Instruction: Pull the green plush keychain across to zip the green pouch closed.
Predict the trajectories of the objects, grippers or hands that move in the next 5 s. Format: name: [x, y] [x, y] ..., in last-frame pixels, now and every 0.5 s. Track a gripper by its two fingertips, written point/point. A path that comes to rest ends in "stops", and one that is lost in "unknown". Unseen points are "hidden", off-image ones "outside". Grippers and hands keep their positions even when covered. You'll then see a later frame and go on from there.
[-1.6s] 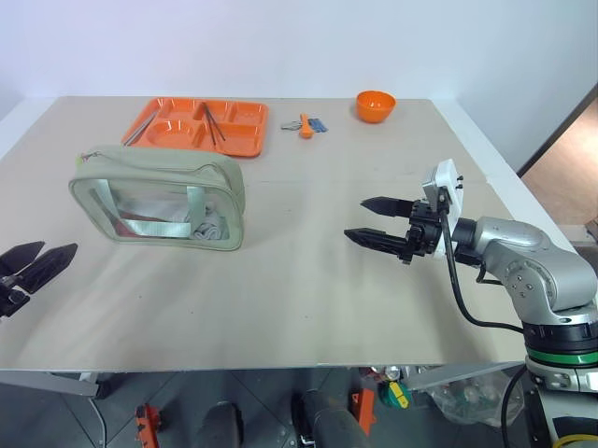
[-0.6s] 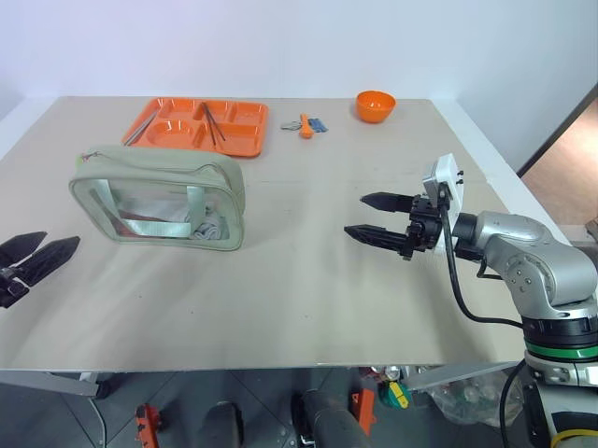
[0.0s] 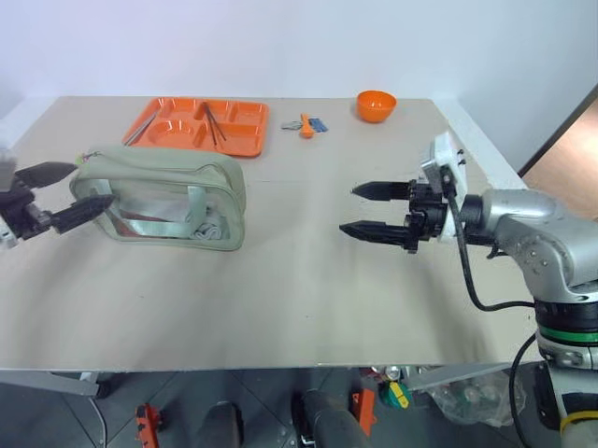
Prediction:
green zippered pouch: [160, 198] [160, 198] [160, 198] [161, 200] [188, 201] [232, 216] [245, 232] [240, 230] stops
green plush keychain: [83, 165] hidden hidden hidden hidden hidden hidden hidden [163, 189] stops
left gripper: [79, 166]/[115, 197] [121, 164]/[141, 197] [153, 165]/[162, 197] [149, 178]/[162, 192] [182, 175]/[192, 189] [227, 183]/[234, 199] [249, 201]/[248, 225] [223, 160]/[227, 206] [128, 159]/[145, 195] [95, 191]/[118, 217] [100, 189]/[124, 208]
right gripper: [350, 191]/[339, 227] [348, 193]/[336, 230] [347, 194]/[334, 233] [347, 189]/[335, 230] [344, 188]/[332, 231] [344, 185]/[332, 228] [346, 183]/[334, 226] [342, 188]/[329, 231] [323, 209]/[309, 253] [306, 220]/[294, 260] [302, 236]/[297, 245]

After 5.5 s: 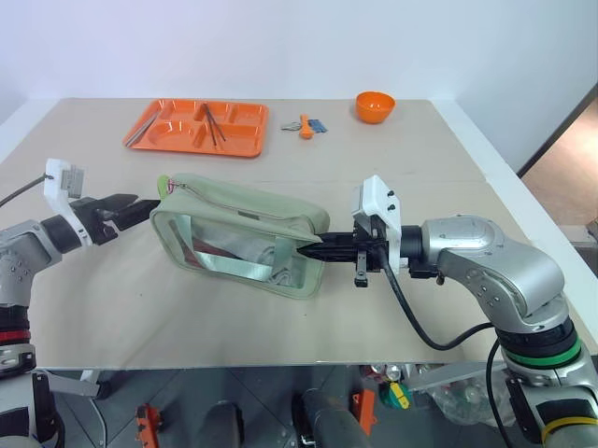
green zippered pouch: [239, 236] [240, 237] [241, 237] [242, 238] [242, 238] [241, 239] [240, 239] [238, 240] [238, 240] [246, 239] [255, 239]
green plush keychain: [165, 189] [163, 178] [161, 166] [168, 149] [190, 168] [212, 187] [215, 188] [212, 185] [210, 180] [217, 181] [225, 182]
left gripper: [138, 196]/[162, 201] [143, 184]/[162, 188] [151, 169]/[162, 174] [163, 148]/[168, 154] [178, 152]/[187, 171] [194, 156]/[206, 187] [160, 180]/[175, 210] [139, 208]/[151, 228] [156, 216]/[162, 220] [164, 218]/[170, 223] [174, 221]/[179, 225]
right gripper: [302, 240]/[296, 249] [302, 242]/[297, 252] [302, 243]/[296, 253] [302, 244]/[296, 254] [302, 243]/[296, 253] [302, 242]/[296, 252] [301, 241]/[296, 252] [301, 241]/[296, 251] [301, 241]/[296, 251] [308, 202]/[300, 230] [316, 157]/[304, 205]

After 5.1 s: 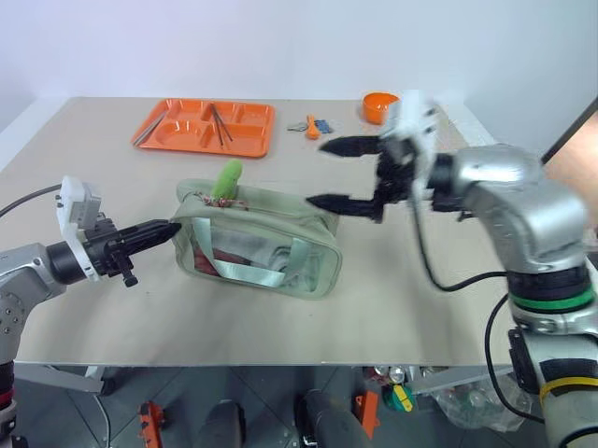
green plush keychain: [226, 182] [231, 197] [231, 202] [224, 197] [222, 190] [234, 187] [266, 181] [333, 174] [393, 178] [384, 197] [375, 216]
right gripper: [318, 148]/[305, 200] [265, 141]/[265, 198] [252, 155]/[259, 213] [239, 169]/[243, 208] [234, 178]/[235, 196] [250, 177]/[247, 187] [282, 167]/[280, 177] [350, 158]/[349, 167] [411, 163]/[410, 172] [403, 182]/[400, 193] [395, 200]/[390, 213]

